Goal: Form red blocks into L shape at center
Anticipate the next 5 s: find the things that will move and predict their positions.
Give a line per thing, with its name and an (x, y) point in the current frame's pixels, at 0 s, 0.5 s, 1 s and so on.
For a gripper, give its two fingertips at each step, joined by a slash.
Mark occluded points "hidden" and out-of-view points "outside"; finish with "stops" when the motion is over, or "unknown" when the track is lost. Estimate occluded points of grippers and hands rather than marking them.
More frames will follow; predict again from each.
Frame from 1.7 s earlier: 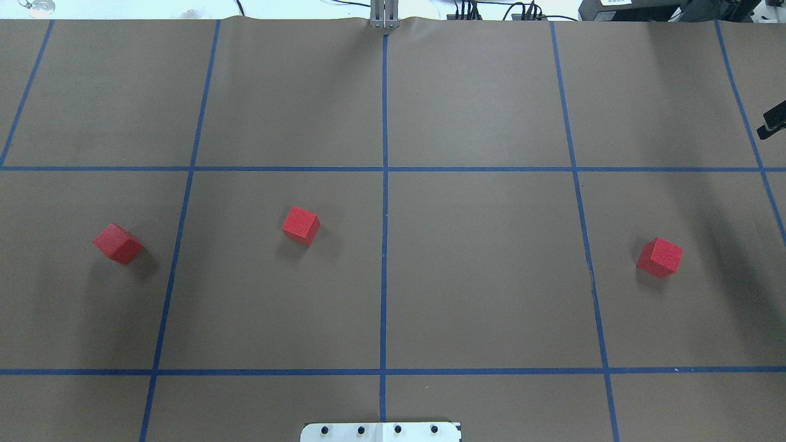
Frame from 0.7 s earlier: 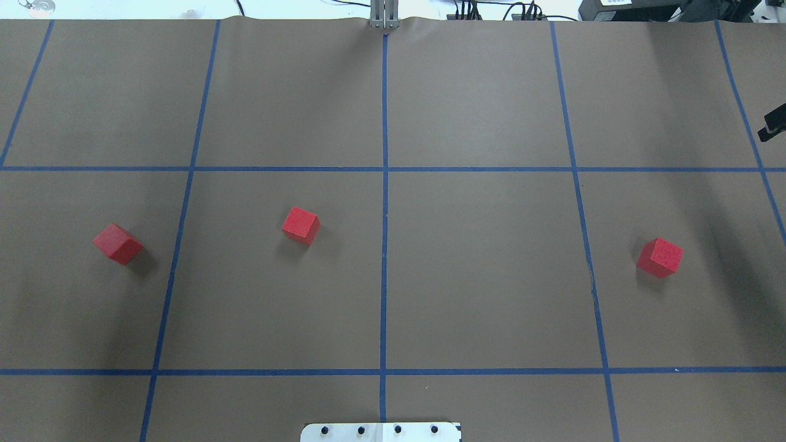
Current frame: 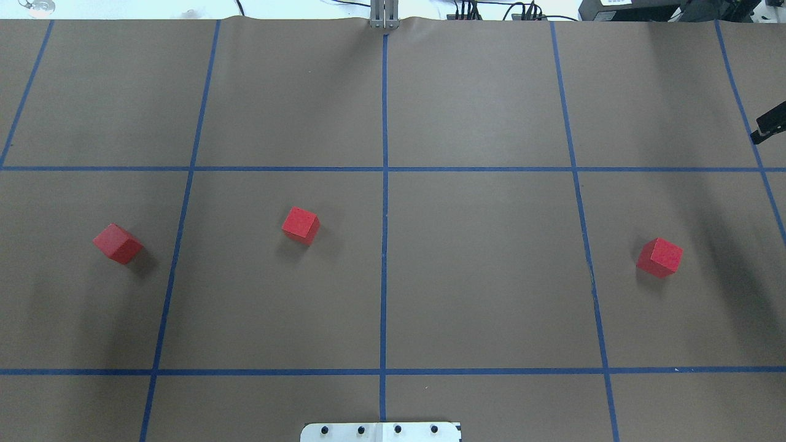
red cube block: (660, 258) (660, 258) (660, 258) (660, 258) (660, 258) (660, 258) (649, 255) (620, 248) (576, 237) (482, 226) (418, 234)
robot's right gripper: (756, 140)/outside (732, 151)/(780, 152) (700, 170)/(748, 181) (666, 209)/(709, 230) (652, 227)/(695, 248) (646, 235)/(689, 256) (638, 245)/(679, 264) (632, 251)/(657, 263) (563, 231)/(587, 241) (462, 223)/(489, 230) (398, 235)/(425, 238)

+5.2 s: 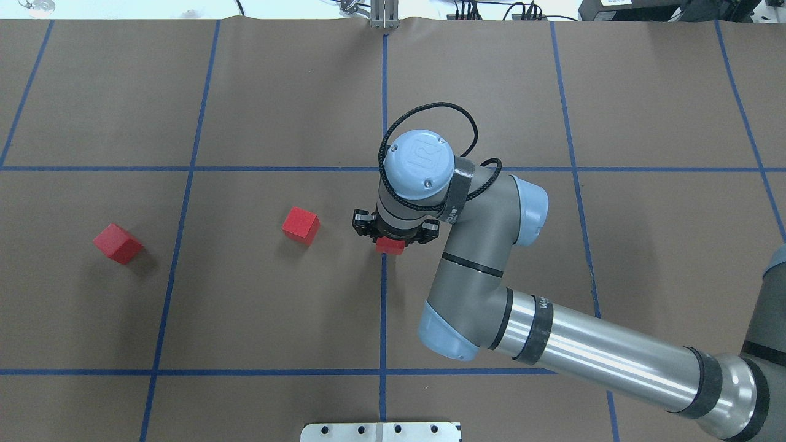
red cube block: (392, 238) (385, 247) (383, 252) (383, 258) stops
robot's left gripper: outside outside outside outside outside outside outside/(1, 153) (97, 147)/(135, 161) (226, 178)/(267, 199) (275, 188)/(313, 210) (280, 197)/(317, 218)
robot's right gripper: (380, 239)/(406, 242) (372, 247)/(398, 250) (372, 253)/(398, 256) (373, 259)/(399, 262) (370, 263)/(397, 265) (362, 261)/(405, 264) (387, 248)/(434, 252) (461, 205)/(508, 210) (515, 189)/(562, 192) (548, 187)/(595, 188) (552, 188)/(599, 189)

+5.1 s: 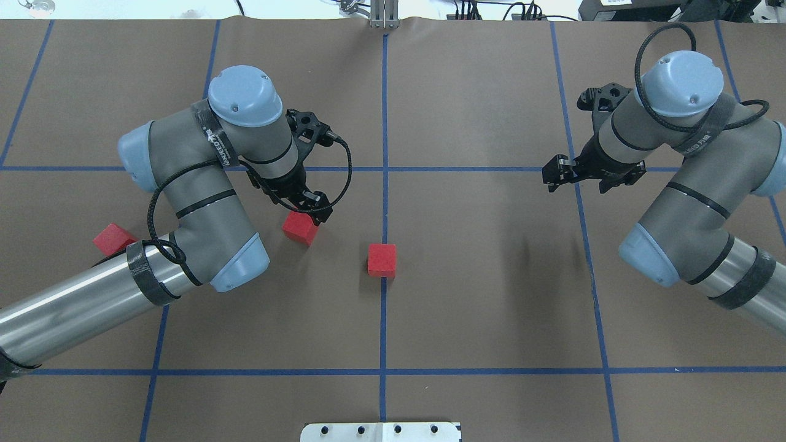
red cube block: (301, 226) (301, 226) (301, 226) (306, 222) (329, 210) (364, 214) (373, 228) (378, 234) (380, 240) stops
robot's left gripper: (281, 201)/(319, 221) (285, 217)/(323, 236) (287, 220)/(320, 237) (295, 218)/(318, 227) (319, 206)/(344, 211) (354, 214)/(380, 217) (363, 228)/(388, 230) (367, 235)/(393, 236) (369, 239)/(395, 241) stops

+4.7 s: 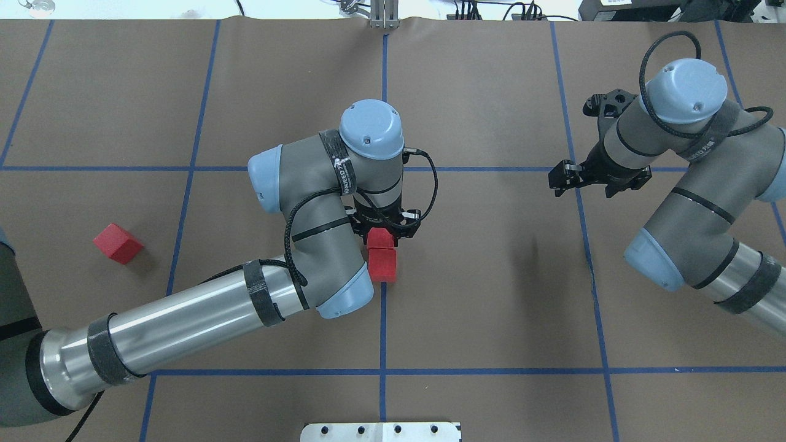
robot's left gripper: (369, 240)/(395, 242) (370, 241)/(396, 243) (366, 242)/(401, 245) (363, 241)/(408, 245) (341, 213)/(387, 217) (224, 209)/(266, 225) (121, 215)/(156, 239) (100, 226)/(135, 249) (100, 226)/(134, 249) (103, 229)/(136, 250) (108, 229)/(137, 249)

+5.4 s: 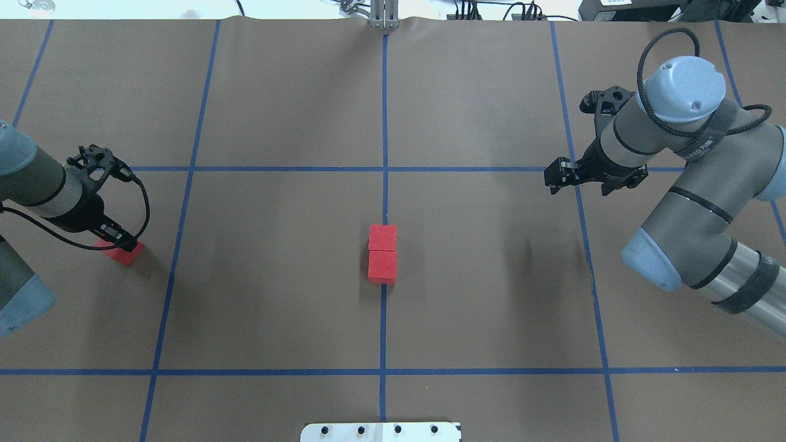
red cube block: (120, 247) (143, 235) (252, 213) (301, 216) (338, 222) (344, 227) (349, 232) (352, 235) stops
robot's left gripper: (112, 233)/(134, 247) (131, 227)/(156, 233) (241, 213)/(267, 203) (301, 223)/(318, 203) (328, 234)/(337, 209) (337, 239)/(344, 215) (343, 245)/(350, 220) stops

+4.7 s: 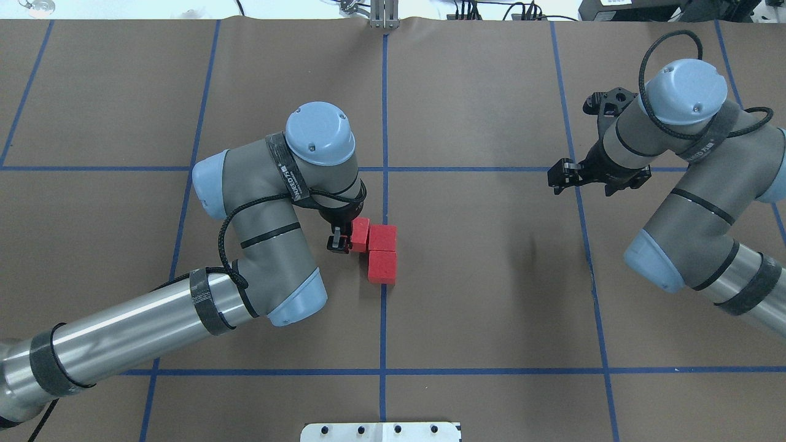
robot's left gripper: (348, 245)/(353, 220) (348, 246)/(354, 221) (348, 247)/(353, 222) (349, 248)/(353, 223) (349, 248)/(353, 224) (351, 251)/(355, 226) (349, 258)/(356, 216) (350, 253)/(358, 210) (314, 240)/(329, 195) (210, 242)/(246, 201) (88, 212)/(141, 189)
robot's right gripper: (558, 191)/(604, 192) (558, 191)/(604, 192) (557, 191)/(604, 192) (557, 190)/(604, 191) (558, 191)/(605, 192) (558, 191)/(605, 192) (558, 191)/(605, 192) (558, 191)/(605, 192) (559, 191)/(606, 192) (568, 186)/(616, 187) (594, 172)/(643, 174)

